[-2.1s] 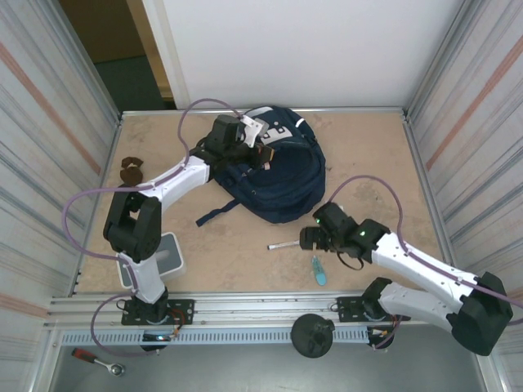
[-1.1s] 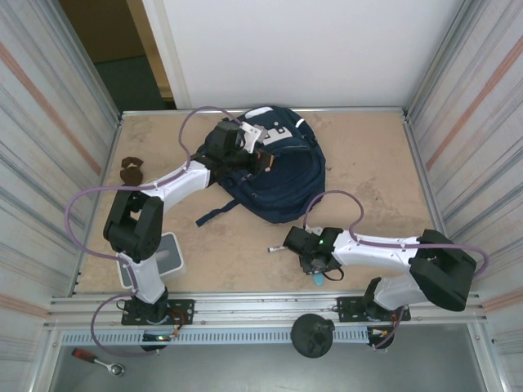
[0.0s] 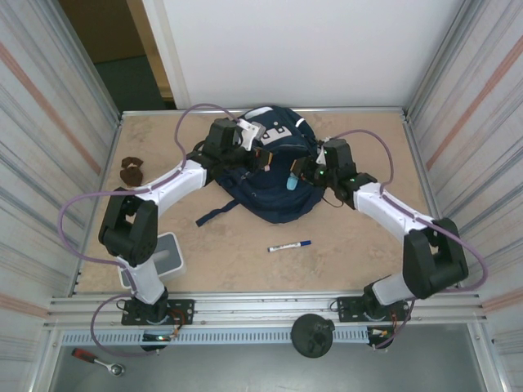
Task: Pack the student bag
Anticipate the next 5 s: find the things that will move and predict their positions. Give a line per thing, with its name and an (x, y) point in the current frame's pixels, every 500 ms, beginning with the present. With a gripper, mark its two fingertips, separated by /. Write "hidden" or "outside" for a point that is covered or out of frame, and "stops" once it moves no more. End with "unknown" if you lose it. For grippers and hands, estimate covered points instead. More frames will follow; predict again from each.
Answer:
light blue highlighter: (293, 176) (285, 167) (279, 164) (277, 165) stops
white marker with blue cap: (289, 246) (289, 246) (289, 246) (289, 246) (289, 246) (289, 246) (289, 246) (289, 246) (290, 245) (290, 242) (283, 229)
robot's right gripper: (294, 167)/(298, 169) (286, 158)/(289, 161) (278, 149)/(286, 156) (275, 163)/(284, 169) (273, 166)/(277, 168) (277, 167)/(283, 169) (296, 194)/(313, 193) (283, 246)/(305, 234) (275, 252)/(296, 235) (284, 244)/(293, 240) (285, 244)/(288, 243)

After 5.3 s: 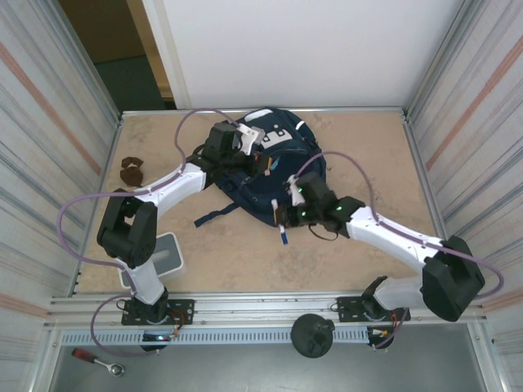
white marker with blue cap: (279, 221) (289, 172) (279, 167) hidden hidden hidden hidden hidden hidden hidden hidden
robot's left gripper: (270, 161)/(271, 162) (273, 161)/(274, 161) (274, 159)/(275, 159) (276, 166)/(277, 166) (281, 183)/(282, 184) (296, 180)/(304, 187) (263, 183)/(266, 198) (269, 189)/(267, 202) (271, 185)/(270, 195) (273, 185)/(272, 193) (275, 186)/(275, 187)
robot's right gripper: (277, 216)/(279, 215) (291, 165)/(293, 168) (289, 159)/(296, 168) (311, 186)/(322, 194) (311, 181)/(311, 181) (318, 157)/(319, 158) (322, 155)/(330, 159) (317, 168)/(327, 172) (313, 179)/(322, 183) (308, 188)/(318, 191) (298, 199)/(309, 199)

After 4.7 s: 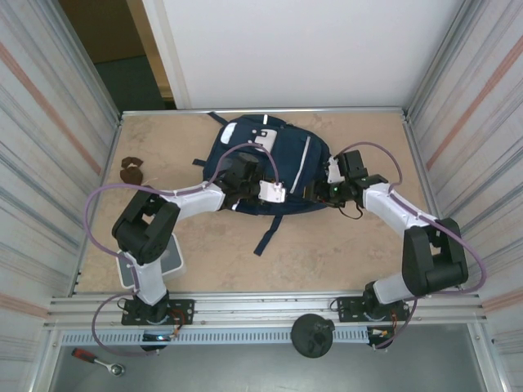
robot's right gripper: (306, 195)/(316, 198) (292, 202)/(301, 201) (283, 198)/(292, 196) (285, 197)/(290, 196) (292, 195)/(293, 195) (310, 194)/(311, 194) (271, 200)/(283, 197) (277, 194)/(282, 193) (284, 191)/(284, 191) (296, 188)/(297, 188) (298, 192)/(298, 192)

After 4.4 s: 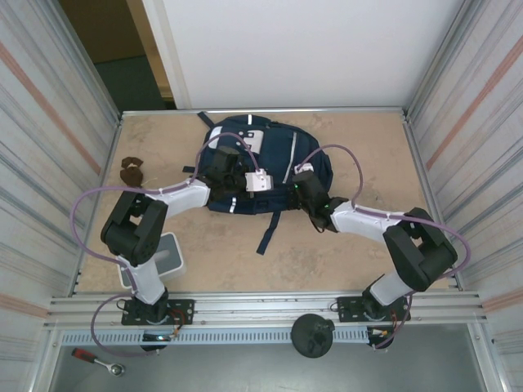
navy blue backpack: (264, 165) (263, 168) (263, 170) (262, 173) (262, 174) (261, 175) (257, 177) (255, 180) (253, 184) stops
robot's left gripper: (265, 184)/(265, 184) (266, 185)/(266, 186) (272, 182)/(272, 198) (283, 193)/(283, 194) (278, 193)/(278, 194) (270, 194)/(270, 195) (256, 186)/(258, 205) (268, 195)/(271, 211) (256, 203)/(256, 204) (244, 194)/(248, 212) (276, 191)/(278, 208)
robot's right gripper: (296, 189)/(296, 189) (297, 191)/(298, 190) (299, 196)/(300, 196) (295, 201)/(295, 201) (295, 201)/(296, 200) (305, 197)/(306, 197) (298, 198)/(299, 198) (283, 206)/(283, 206) (309, 192)/(310, 192) (305, 191)/(305, 191) (305, 190)/(305, 190)

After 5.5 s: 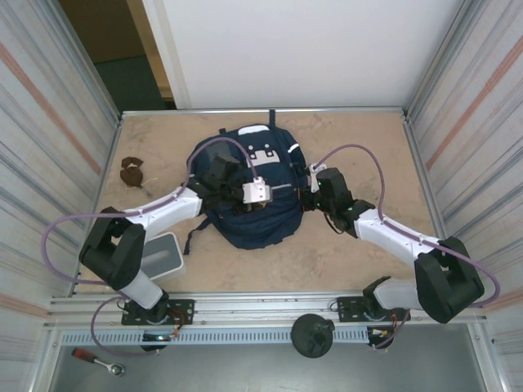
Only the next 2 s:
robot's left gripper: (265, 200)/(265, 201) (259, 203)/(259, 204) (220, 173)/(236, 193) (147, 189)/(176, 191) (152, 185)/(181, 187)
robot's right gripper: (303, 189)/(303, 189) (295, 188)/(295, 188) (334, 174)/(364, 177) (349, 186)/(377, 188) (350, 183)/(377, 186)

